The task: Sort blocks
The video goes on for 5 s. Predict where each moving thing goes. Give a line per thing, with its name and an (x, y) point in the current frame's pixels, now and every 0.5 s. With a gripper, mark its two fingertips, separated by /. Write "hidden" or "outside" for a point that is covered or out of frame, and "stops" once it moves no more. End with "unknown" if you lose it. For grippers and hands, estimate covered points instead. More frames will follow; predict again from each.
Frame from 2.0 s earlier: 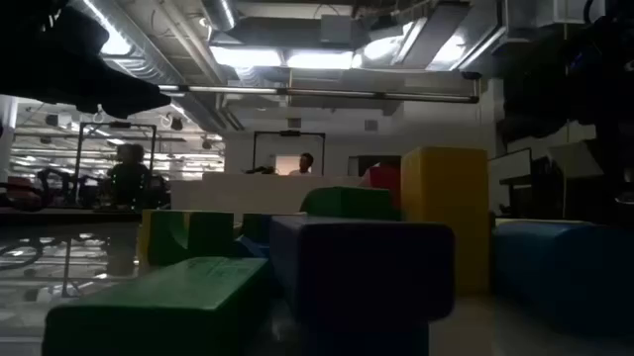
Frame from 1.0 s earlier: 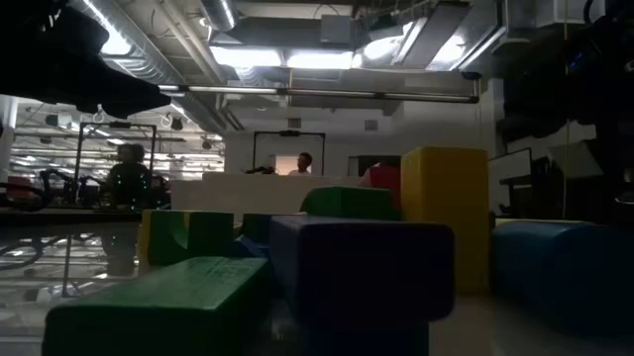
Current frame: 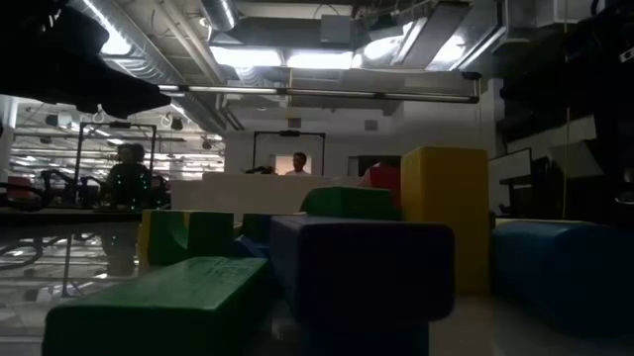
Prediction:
robot's left gripper: (168, 103)/(157, 95) (168, 103)/(157, 95) (168, 103)/(157, 95) (168, 103)/(157, 95) (168, 102)/(157, 95) (168, 102)/(157, 95) (168, 103)/(157, 95) (168, 103)/(157, 94) (168, 103)/(158, 94) (168, 103)/(158, 93) (170, 93)/(161, 76)
robot's right gripper: (511, 84)/(500, 92) (505, 68)/(496, 78) (477, 73)/(469, 83) (439, 94)/(427, 108) (456, 163)/(431, 180) (463, 190)/(431, 190) (473, 217)/(439, 214) (462, 244)/(437, 238) (457, 240)/(440, 236) (440, 192)/(426, 187) (395, 128)/(388, 120)

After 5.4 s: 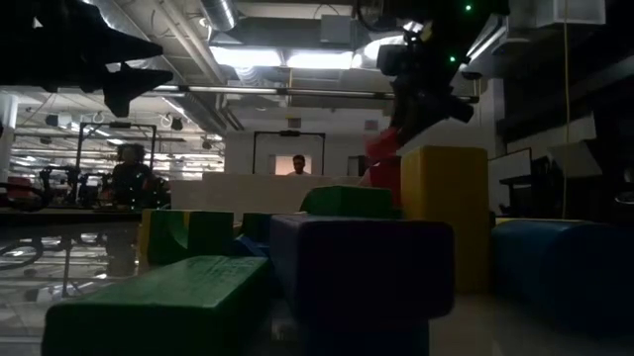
flat yellow block: hidden hidden hidden hidden hidden hidden hidden hidden (241, 129) (265, 138) hidden
robot's left gripper: (171, 76)/(162, 53) (172, 72)/(169, 51) (192, 86)/(177, 65) (199, 155)/(176, 153) (178, 201)/(144, 204) (170, 234)/(130, 238) (159, 243)/(138, 245) (176, 191)/(161, 186) (238, 129)/(232, 125) (245, 148)/(246, 148) (244, 150)/(246, 148)
robot's right gripper: (398, 142)/(391, 133) (395, 143)/(386, 130) (381, 135)/(376, 123) (374, 132)/(371, 129) (374, 131)/(370, 129) (374, 131)/(370, 129) (374, 131)/(371, 130) (387, 120)/(382, 129) (392, 120)/(388, 132) (404, 111)/(395, 125) (422, 135)/(404, 141)

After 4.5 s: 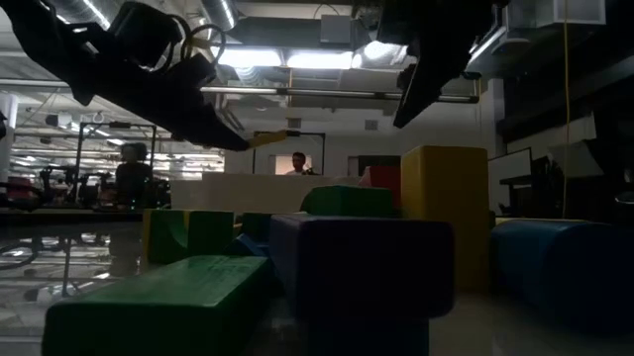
robot's right gripper: (404, 111)/(395, 125) (422, 135)/(404, 141) (486, 147)/(453, 156) (570, 166)/(510, 176) (580, 188)/(510, 192) (584, 209)/(514, 209) (618, 283)/(534, 266) (580, 279)/(536, 269) (573, 203)/(535, 203) (482, 140)/(468, 135) (426, 146)/(419, 139)

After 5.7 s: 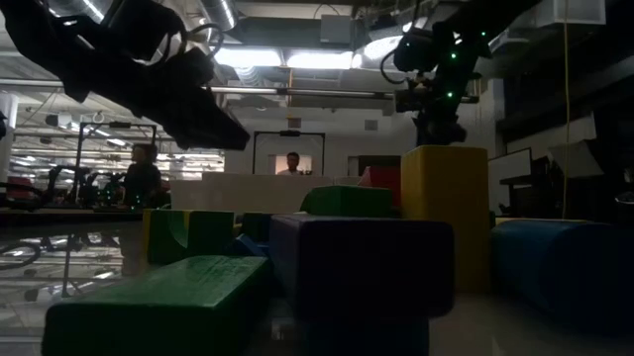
small green block: (211, 237) (211, 237) (211, 237) (211, 237) (211, 237) (217, 219) (232, 173) (247, 127) (315, 91) (307, 123) (303, 129)
robot's left gripper: (245, 147)/(247, 139) (236, 128)/(230, 116) (226, 80)/(203, 50) (222, 83)/(173, 43) (252, 163)/(192, 177) (240, 224)/(178, 241) (221, 243)/(201, 249) (256, 133)/(240, 132) (317, 96)/(316, 97) (295, 123)/(297, 125) (302, 141)/(307, 144)
robot's right gripper: (419, 164)/(416, 158) (413, 164)/(411, 158) (409, 163)/(406, 159) (407, 162)/(407, 160) (405, 161)/(406, 160) (405, 161)/(405, 160) (405, 161)/(405, 160) (405, 161)/(405, 160) (401, 158)/(401, 159) stops

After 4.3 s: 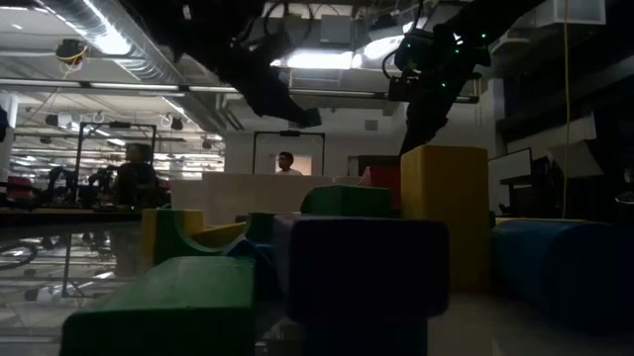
purple block: (359, 267) (359, 267) (359, 267) (359, 267) (359, 267) (359, 267) (359, 267) (373, 263) (375, 151) (319, 87) (243, 107)
long green block: (172, 313) (172, 313) (172, 313) (172, 313) (172, 313) (172, 313) (172, 313) (184, 312) (202, 313) (209, 314) (209, 314)
robot's left gripper: (306, 119)/(307, 121) (301, 131)/(304, 133) (303, 131)/(312, 133) (346, 36)/(333, 21) outside (407, 57)/(328, 34) (400, 169)/(276, 174) (369, 236)/(271, 249) (376, 174)/(328, 174) (306, 77)/(293, 76) (237, 105)/(234, 107)
robot's right gripper: (400, 157)/(400, 159) (400, 157)/(400, 159) (400, 157)/(400, 159) (399, 157)/(400, 159) (399, 157)/(400, 159) (399, 156)/(400, 159) (399, 157)/(400, 159) (399, 157)/(400, 159) (399, 157)/(400, 159) (399, 154)/(399, 158) (393, 145)/(388, 149)

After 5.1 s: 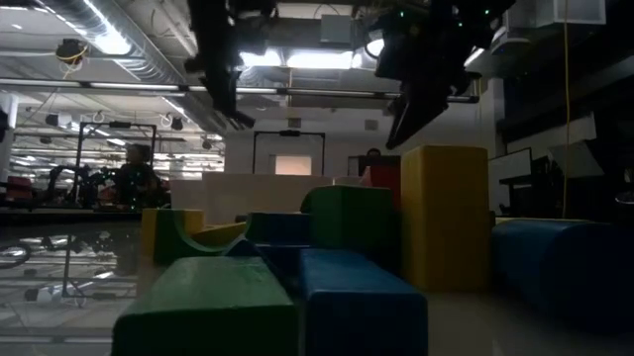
purple block: (237, 116) (226, 142) (224, 169) (225, 169) hidden hidden hidden hidden hidden hidden hidden
long yellow block: (543, 239) (543, 239) (543, 239) (543, 239) (543, 239) (543, 239) (543, 239) (543, 239) (543, 239) (539, 239) (545, 188)
robot's left gripper: (230, 113)/(227, 115) (223, 142)/(224, 142) (222, 170)/(223, 171) (224, 170)/(225, 172) (222, 170)/(226, 172) (225, 167)/(234, 168) (240, 118)/(249, 112) (252, 72)/(253, 60) (249, 61)/(251, 50) (248, 60)/(250, 48) (201, 21)/(197, 13)
robot's right gripper: (394, 142)/(387, 146) (405, 131)/(391, 135) (389, 139)/(382, 131) (367, 93)/(368, 91) (367, 60)/(369, 64) (378, 83)/(372, 93) (407, 50)/(397, 64) (476, 98)/(483, 118) (505, 178)/(518, 197) (522, 267)/(537, 273) (534, 245)/(540, 250)

